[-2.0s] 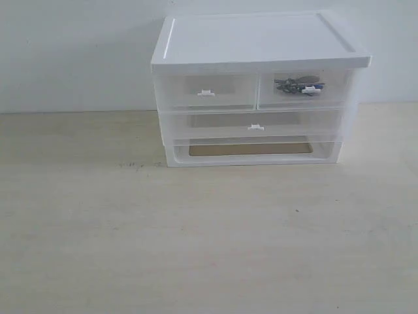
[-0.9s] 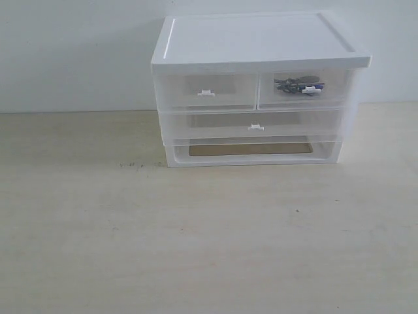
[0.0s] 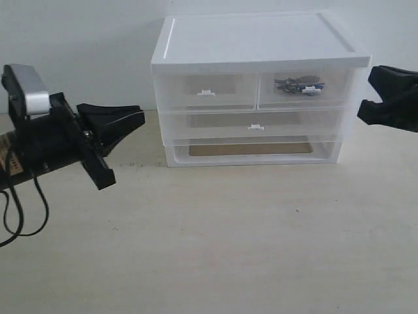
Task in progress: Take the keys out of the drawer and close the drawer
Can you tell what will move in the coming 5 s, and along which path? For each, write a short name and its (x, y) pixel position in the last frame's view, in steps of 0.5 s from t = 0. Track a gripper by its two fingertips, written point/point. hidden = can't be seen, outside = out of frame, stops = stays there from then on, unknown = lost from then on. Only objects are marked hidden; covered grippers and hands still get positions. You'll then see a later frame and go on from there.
bunch of keys with blue fob: (299, 86) (299, 86) (299, 86) (299, 86) (300, 89) (302, 93) (303, 98) stops
small clear plastic drawer: (303, 86) (303, 86) (303, 86) (303, 86) (304, 88) (305, 93) (307, 97) stops
robot's left gripper: (144, 113)/(145, 115) (168, 101)/(169, 102) (172, 90)/(173, 91) (175, 94)/(176, 95) stops
robot's right gripper: (373, 74)/(373, 74) (335, 90)/(335, 90) (314, 93)/(336, 87) (296, 105)/(315, 84) (300, 103)/(312, 88) (307, 102)/(310, 97) (317, 113)/(319, 111) (331, 134)/(331, 134) (331, 107)/(362, 109) (328, 91)/(352, 105) (313, 77)/(328, 88)

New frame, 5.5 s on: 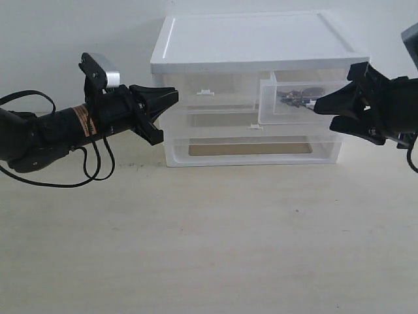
bunch of keys with blue fob: (303, 98) (303, 98) (303, 98) (302, 95) (298, 100) (300, 105) (300, 105) (300, 105) (300, 105) (301, 109) (304, 117)
small clear plastic drawer: (307, 97) (307, 97) (307, 97) (306, 94) (304, 99) (307, 104) (307, 104) (307, 104) (307, 104) (309, 107) (313, 113)
robot's right gripper: (313, 105)/(328, 122) (309, 98)/(321, 117) (305, 99)/(315, 117) (307, 101)/(311, 107) (303, 112)/(305, 115) (315, 76)/(323, 79) (369, 24)/(404, 9) (339, 88)/(355, 63) (319, 101)/(330, 77) (318, 105)/(323, 94) (332, 115)/(334, 106)

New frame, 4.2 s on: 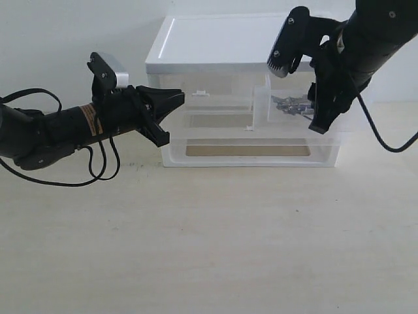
bunch of keys with blue fob: (300, 105) (303, 113) (305, 119) (306, 122) (308, 125) (308, 127) (308, 127) (312, 125) (316, 119) (316, 113) (317, 114)
small clear plastic drawer: (307, 105) (311, 110) (314, 114) (315, 117) (316, 120) (316, 121) (316, 122) (320, 121) stops
robot's left gripper: (183, 95)/(184, 96) (184, 95)/(185, 97) (184, 96)/(185, 97) (184, 96)/(185, 97) (184, 97)/(185, 98) (184, 98)/(185, 99) (184, 98)/(185, 99) (184, 98)/(185, 100) (184, 99)/(185, 100) (184, 99)/(185, 101) (185, 103)/(186, 104)
robot's right gripper: (315, 109)/(325, 85) (322, 107)/(325, 97) (333, 118)/(335, 109) (329, 122)/(337, 97) (309, 87)/(327, 66) (290, 119)/(304, 103) (285, 123)/(300, 107) (293, 123)/(300, 114) (314, 97)/(314, 97) (293, 89)/(305, 77) (288, 114)/(305, 101)

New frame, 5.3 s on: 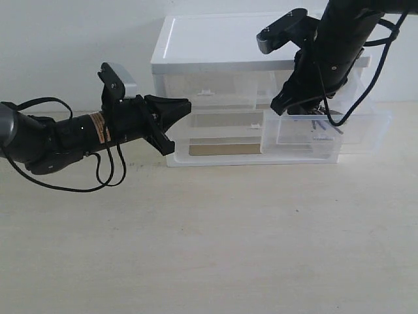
bunch of keys with blue fob: (318, 114) (322, 114) (323, 115) (319, 108) (324, 83) (327, 50) (297, 56) (248, 91) (244, 98) (239, 126) (235, 176)
robot's left gripper: (189, 105)/(191, 106) (190, 105)/(191, 106) (190, 105)/(191, 106) (190, 105)/(191, 106) (190, 105)/(191, 106) (192, 80)/(193, 82) (181, 28)/(183, 30) stops
robot's right gripper: (290, 117)/(308, 104) (296, 110)/(314, 97) (296, 113)/(325, 93) (307, 101)/(308, 100) (310, 64)/(311, 63) (328, 7)/(329, 6) (249, 19)/(250, 18) (237, 66)/(238, 65) (236, 75)/(237, 74) (229, 84)/(241, 70) (240, 46)/(243, 44)

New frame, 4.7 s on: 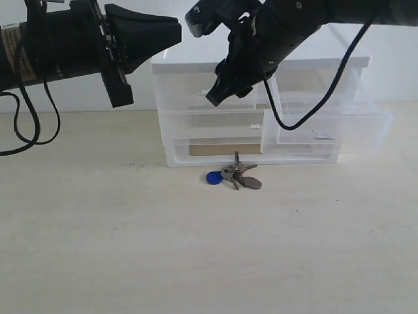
small clear plastic drawer: (321, 120) (321, 120) (321, 120) (323, 118) (324, 117) (323, 113) (311, 100) (305, 91) (304, 88) stops
robot's right gripper: (225, 88)/(244, 68) (256, 16)/(256, 16) (309, 51)/(309, 51) (340, 135)/(340, 135) (337, 142)/(338, 142) (336, 115)/(336, 115) (309, 108)/(309, 108) (297, 98)/(297, 98) (302, 88)/(302, 88) (286, 87)/(286, 87) (269, 85)/(269, 85)

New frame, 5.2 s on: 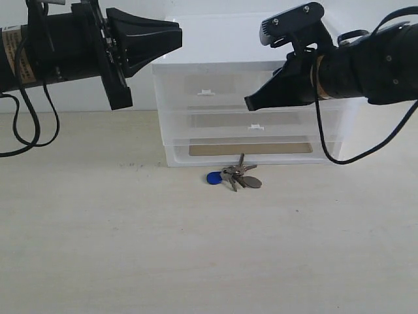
robot's left gripper: (181, 31)/(182, 33) (181, 32)/(182, 34) (180, 33)/(182, 35) (179, 28)/(180, 30) (176, 50)/(177, 51) (123, 49)/(125, 51) outside outside stops
robot's right gripper: (268, 87)/(268, 87) (343, 86)/(343, 86) (330, 93)/(330, 93) (342, 78)/(342, 78) outside outside outside outside stops

